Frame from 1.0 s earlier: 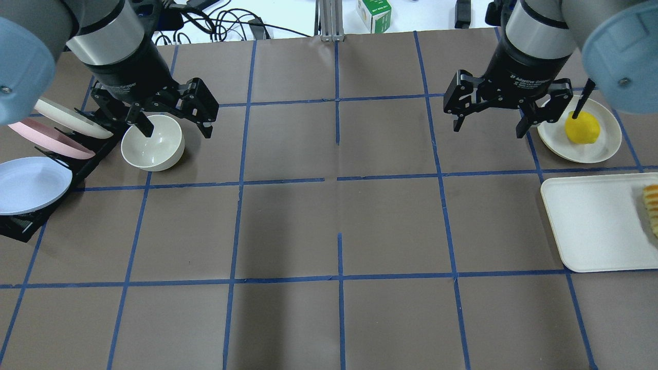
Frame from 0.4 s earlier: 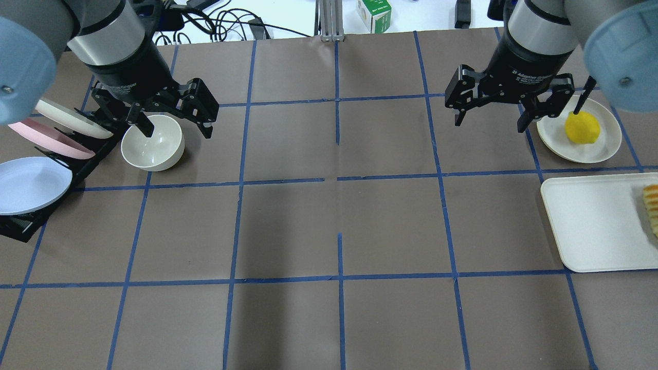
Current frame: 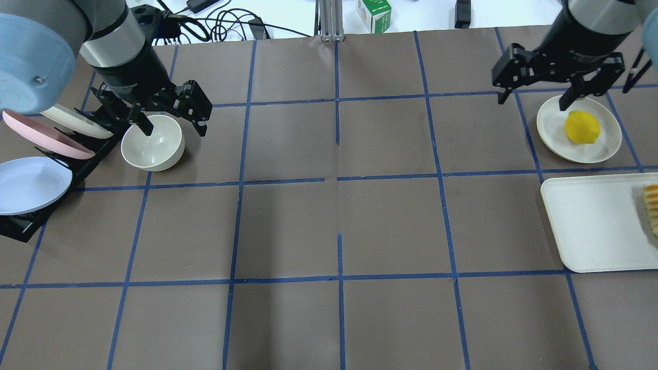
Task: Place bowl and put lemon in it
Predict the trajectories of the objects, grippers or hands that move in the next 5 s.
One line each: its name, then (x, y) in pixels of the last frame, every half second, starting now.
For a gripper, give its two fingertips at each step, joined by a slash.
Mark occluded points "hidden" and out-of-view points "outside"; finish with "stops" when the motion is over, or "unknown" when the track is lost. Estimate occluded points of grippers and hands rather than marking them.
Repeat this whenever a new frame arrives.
white bowl: (153, 143) (153, 143) (153, 143) (153, 143) (154, 143) (164, 142) (189, 129) (275, 123) (329, 147) (338, 156) (338, 159)
yellow lemon: (582, 127) (582, 127) (582, 127) (582, 127) (582, 127) (585, 127) (601, 116) (585, 107) (525, 114) (478, 124) (430, 131)
robot's left gripper: (152, 132)/(201, 132) (121, 127)/(160, 127) (114, 132)/(149, 132) (119, 144)/(152, 142) (129, 147)/(152, 146) (142, 148)/(142, 148) (160, 134)/(160, 134) (249, 129)/(249, 129) (309, 155)/(309, 155) (312, 166)/(312, 166) (285, 144)/(310, 138)
robot's right gripper: (502, 101)/(558, 107) (553, 89)/(603, 90) (583, 106)/(624, 102) (575, 123)/(612, 119) (568, 124)/(604, 122) (571, 125)/(594, 125) (584, 111)/(610, 112) (572, 101)/(602, 105) (505, 110)/(535, 114) (463, 120)/(493, 125) (417, 128)/(446, 131)

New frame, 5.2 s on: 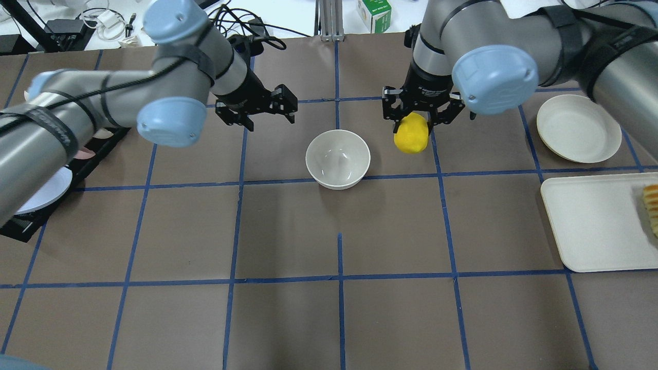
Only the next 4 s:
yellow lemon: (411, 134) (368, 143) (338, 157) (336, 164) stops
robot's left gripper: (258, 129)/(291, 122) (179, 103)/(224, 99) (144, 102)/(195, 102) (139, 109)/(190, 112) (137, 110)/(189, 113) (136, 111)/(188, 113) (137, 115)/(190, 117) stops
robot's right gripper: (398, 130)/(426, 133) (346, 139)/(372, 141) (326, 154)/(350, 155) (326, 162)/(349, 163) (327, 167)/(350, 168) (327, 162)/(355, 164) (337, 140)/(377, 142) (398, 121)/(444, 125) (440, 127)/(493, 131)

